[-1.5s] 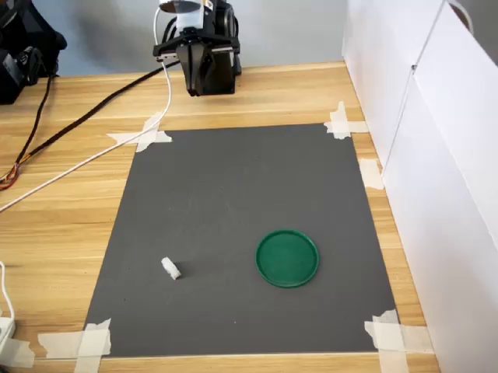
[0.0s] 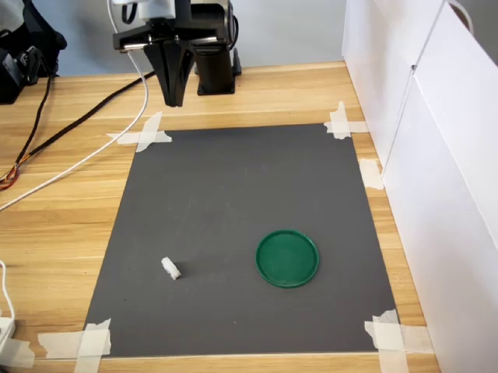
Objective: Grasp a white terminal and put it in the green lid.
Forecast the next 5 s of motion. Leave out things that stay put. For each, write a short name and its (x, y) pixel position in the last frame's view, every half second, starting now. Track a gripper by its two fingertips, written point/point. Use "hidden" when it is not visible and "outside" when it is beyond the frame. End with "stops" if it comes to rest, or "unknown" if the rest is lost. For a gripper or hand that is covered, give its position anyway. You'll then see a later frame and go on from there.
gripper: (178, 100)/(178, 100) (174, 138)/(174, 138) (171, 166)/(171, 167) (195, 174)/(143, 201) (189, 189)/(136, 225) (189, 223)/(144, 261) (190, 240)/(151, 276) (190, 251)/(151, 286) (182, 259)/(161, 278) (182, 258)/(176, 263) (211, 230)/(204, 236)

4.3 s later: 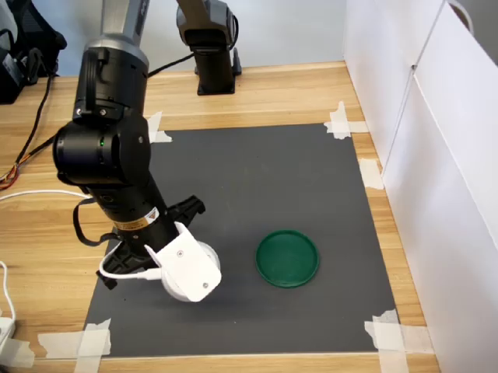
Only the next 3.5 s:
white terminal: hidden hidden (268, 222) (273, 232) (278, 242) (281, 248) stops
gripper: (177, 264)/(171, 270) (187, 242)/(181, 247) (268, 219)/(263, 225) (283, 233)/(279, 239) (283, 244)/(277, 252) (296, 226)/(274, 250) (254, 78)/(253, 78) (155, 34)/(155, 34)

